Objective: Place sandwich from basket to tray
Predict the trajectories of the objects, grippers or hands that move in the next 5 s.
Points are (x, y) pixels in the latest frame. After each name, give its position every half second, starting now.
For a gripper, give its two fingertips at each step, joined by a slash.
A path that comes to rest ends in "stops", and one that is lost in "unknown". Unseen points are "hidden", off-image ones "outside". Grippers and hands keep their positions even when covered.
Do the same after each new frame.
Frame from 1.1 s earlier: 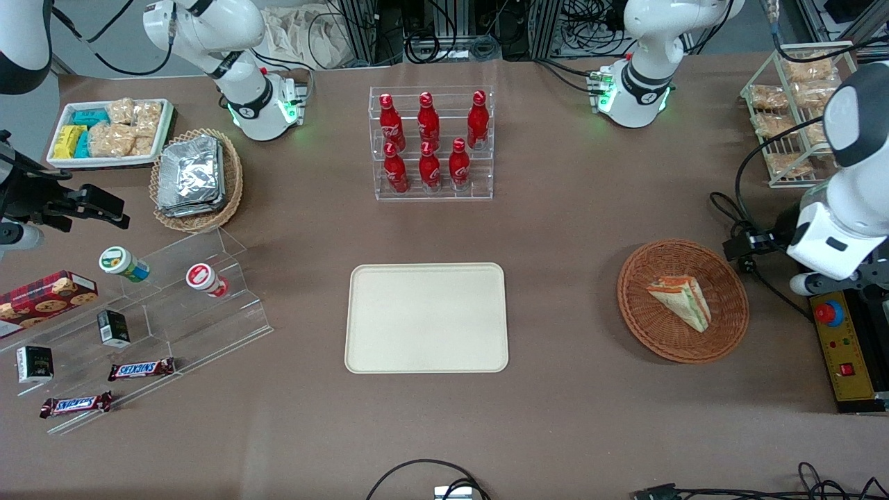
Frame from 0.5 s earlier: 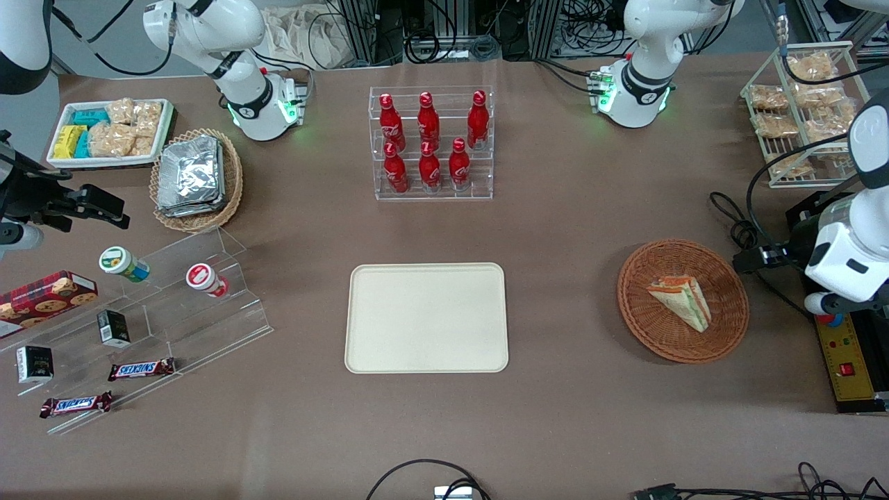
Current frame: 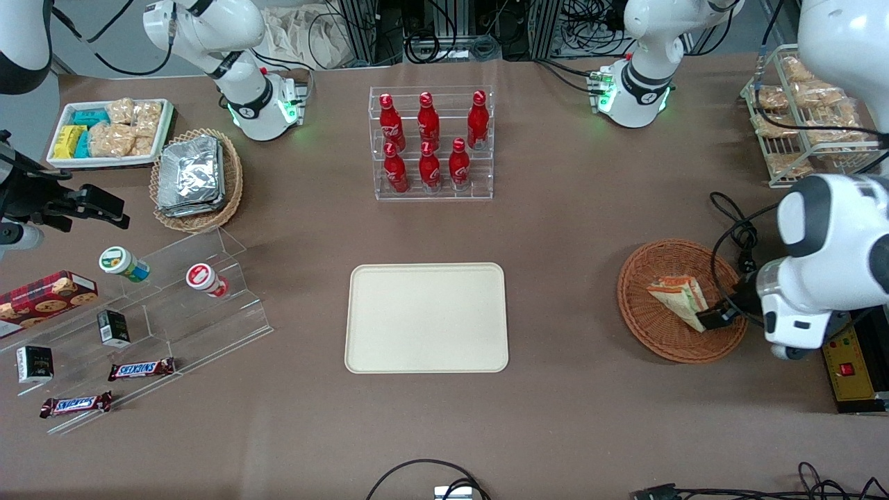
gripper: (702, 316)/(735, 290) (675, 319)/(700, 291) (673, 317)/(697, 289) (685, 321)/(709, 291) (669, 320)/(689, 289) (670, 317)/(679, 304) (684, 311)/(689, 305) (627, 314)/(635, 310) (534, 301)/(543, 300) (483, 300)/(490, 299) (476, 301)/(495, 300)

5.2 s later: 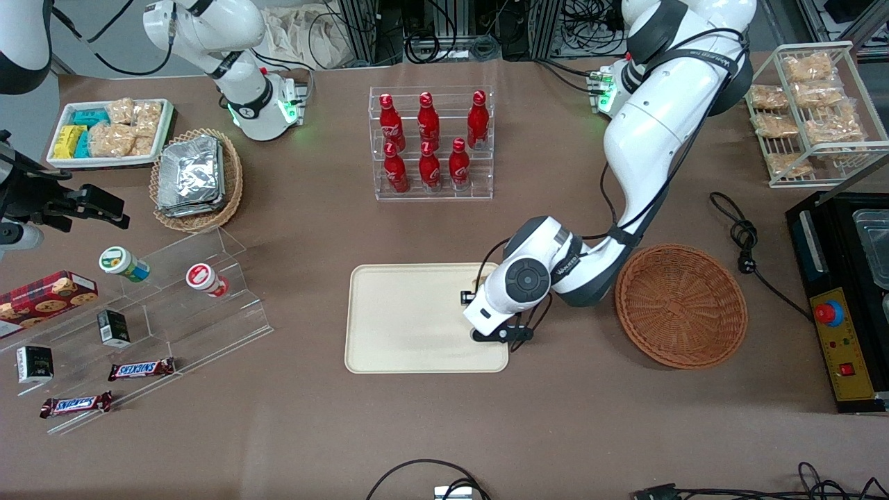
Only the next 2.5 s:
gripper: (472, 303)/(499, 302) (495, 313)/(534, 307) (551, 291)/(593, 280) (628, 269)/(668, 248) (663, 275)/(703, 252) (697, 262)/(739, 245)

